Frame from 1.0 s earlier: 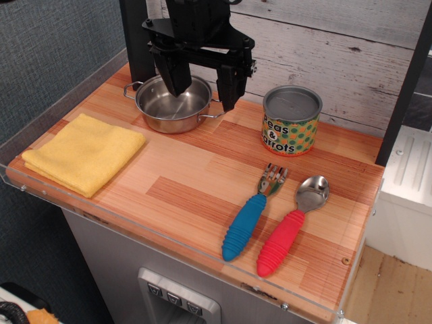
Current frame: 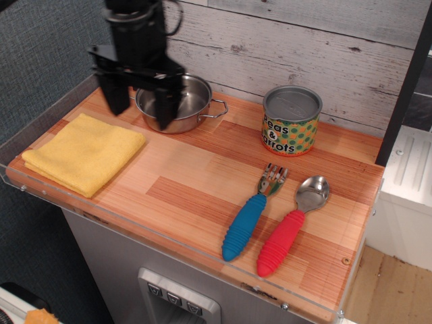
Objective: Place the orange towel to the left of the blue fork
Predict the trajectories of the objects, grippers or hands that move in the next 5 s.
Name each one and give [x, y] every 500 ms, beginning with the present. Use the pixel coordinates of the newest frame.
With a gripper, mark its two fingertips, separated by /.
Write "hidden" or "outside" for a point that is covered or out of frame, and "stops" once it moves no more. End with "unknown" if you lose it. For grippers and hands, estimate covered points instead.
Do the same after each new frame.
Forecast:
folded yellow-orange towel: [84, 154] [84, 154] [84, 154] [84, 154] [84, 154] [88, 154] [103, 156] [136, 168] [163, 180] [180, 184] [181, 184]
black robot gripper: [119, 114]/[163, 130] [84, 123]/[122, 136] [63, 134]/[86, 143] [72, 146]/[81, 150] [82, 160]/[88, 162] [87, 162]/[93, 164] [103, 165]/[109, 167] [136, 176]/[142, 179] [163, 188]/[170, 190] [180, 192]/[186, 194] [180, 190]/[186, 192]

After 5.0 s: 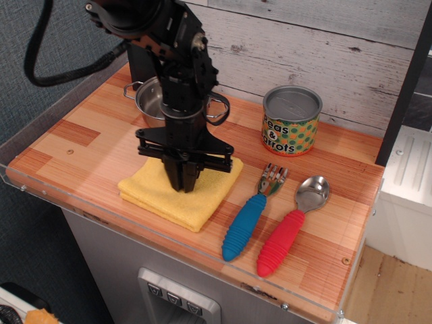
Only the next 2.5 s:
black robot gripper: [180, 190]/[186, 192] [165, 172]/[202, 181] [163, 158]/[210, 167] [168, 144]/[216, 158] [188, 143]/[236, 161] [206, 156]/[257, 179]

